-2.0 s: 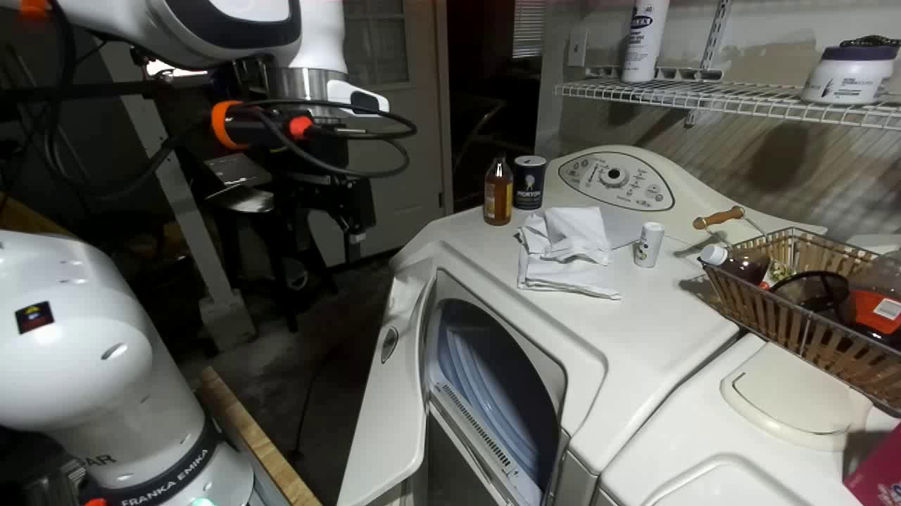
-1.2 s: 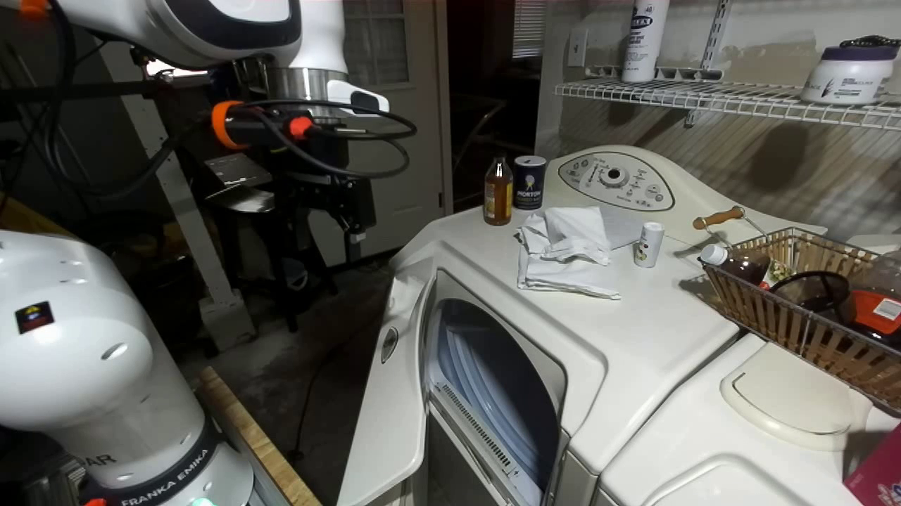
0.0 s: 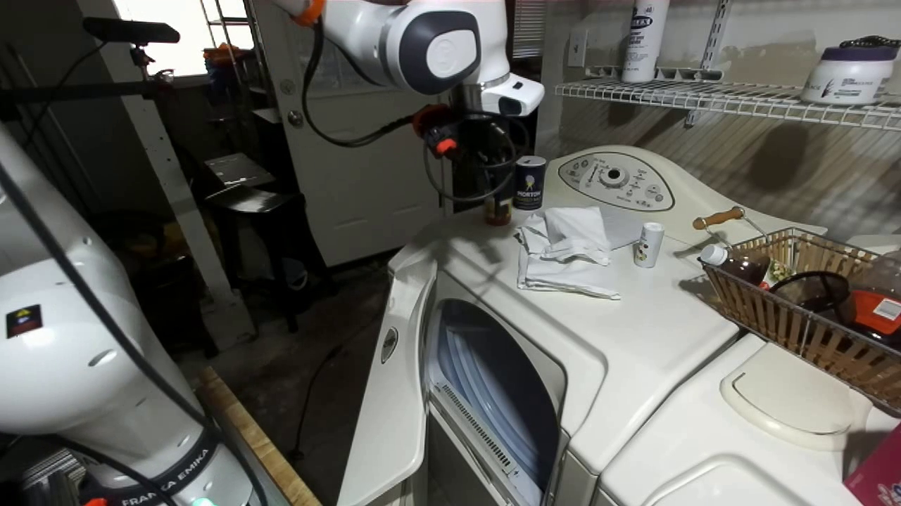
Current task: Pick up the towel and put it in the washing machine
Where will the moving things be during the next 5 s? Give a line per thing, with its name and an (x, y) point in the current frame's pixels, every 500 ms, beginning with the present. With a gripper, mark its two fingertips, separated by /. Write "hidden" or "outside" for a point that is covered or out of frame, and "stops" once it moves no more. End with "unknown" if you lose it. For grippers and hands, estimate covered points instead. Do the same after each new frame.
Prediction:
white towel: (566, 253) (566, 253) (566, 253) (566, 253) (566, 253) (566, 253) (567, 258) (572, 270) stops
gripper: (503, 213)/(485, 190) (528, 213)/(516, 190) (528, 213)/(516, 189) (535, 211)/(528, 190) (542, 211)/(537, 195) (559, 216)/(557, 206) (567, 236)/(568, 230) (575, 254)/(578, 248) (570, 269)/(575, 256) (572, 282)/(572, 266) (569, 274)/(569, 266)

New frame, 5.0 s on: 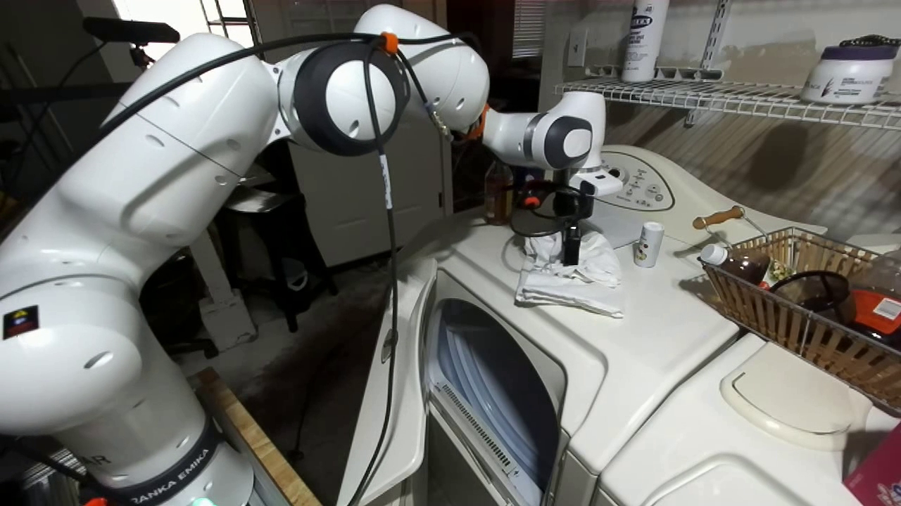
white towel: (572, 273) (564, 264) (560, 256) (547, 258) (533, 266) (511, 313) (492, 350) (482, 361) (473, 370) (464, 374) (462, 381)
gripper: (569, 274)/(569, 266) (562, 264)/(562, 263) (560, 249)/(560, 249) (553, 234)/(553, 234) (528, 252)/(528, 252) (515, 297)/(515, 297) (491, 341)/(491, 341) (485, 345)/(485, 345) (467, 375)/(467, 375) (458, 379)/(458, 379) (458, 383)/(458, 383)

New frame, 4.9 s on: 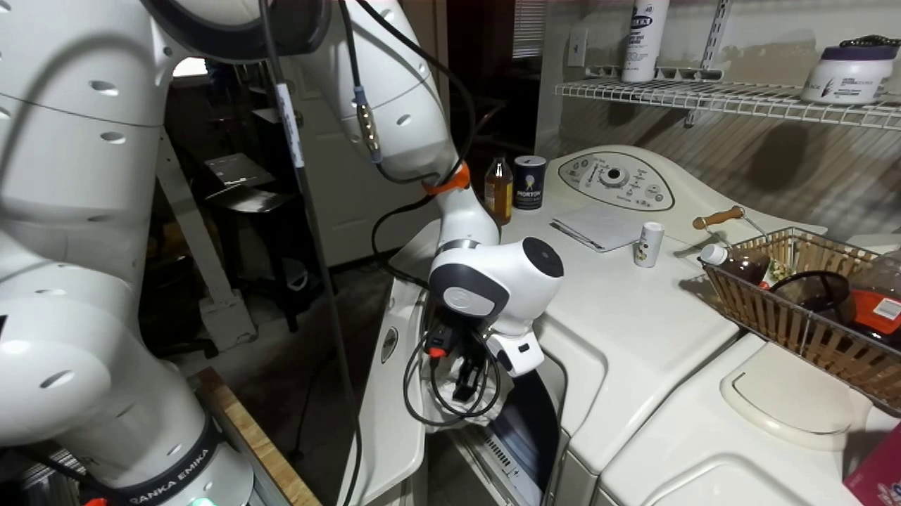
white towel: (462, 378) (462, 395) (464, 402) (460, 402) (456, 402) (455, 403) (455, 404) (459, 408) (465, 401) (472, 396) (478, 390)
gripper: (458, 382)/(458, 382) (462, 395)/(462, 395) (463, 398)/(463, 398) (459, 399)/(459, 399) (459, 393)/(459, 393) (460, 396)/(460, 396) (462, 393)/(462, 393) (462, 393)/(462, 393) (455, 363)/(455, 363) (458, 340)/(458, 340) (461, 337)/(461, 337)

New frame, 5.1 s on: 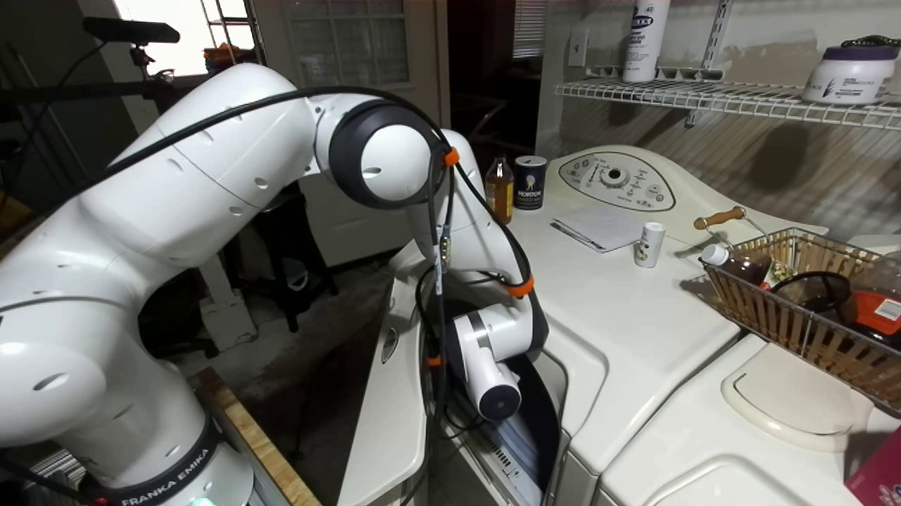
white towel: (479, 389) (480, 387) (482, 382) (483, 377) (484, 377) (484, 377) (486, 377) (490, 377) (493, 378) (496, 396) (501, 423)
gripper: (461, 337)/(461, 337) (460, 337)/(460, 337) (464, 328)/(464, 328) (468, 317)/(468, 317) (469, 315)/(469, 315) (469, 315)/(469, 315) (472, 313)/(472, 313) (475, 311)/(475, 311) (479, 316)/(475, 308) (483, 328)/(472, 305) (485, 332)/(471, 304)

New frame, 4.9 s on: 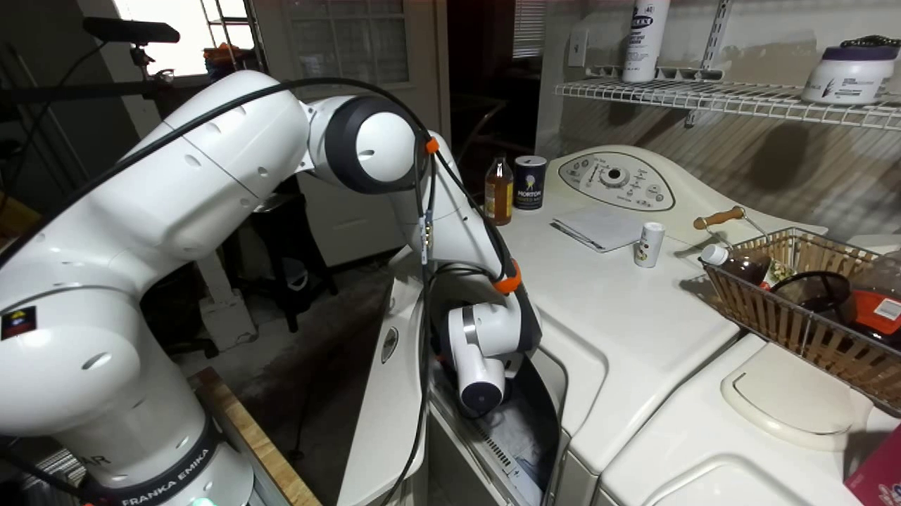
gripper: (485, 332)/(471, 304) (478, 334)/(465, 307) (454, 332)/(442, 305) (437, 346)/(429, 317) (428, 366)/(419, 334) (426, 376)/(421, 341) (428, 381)/(429, 344) (444, 383)/(443, 344) (463, 389)/(454, 350) (507, 393)/(488, 358) (523, 358)/(498, 330)

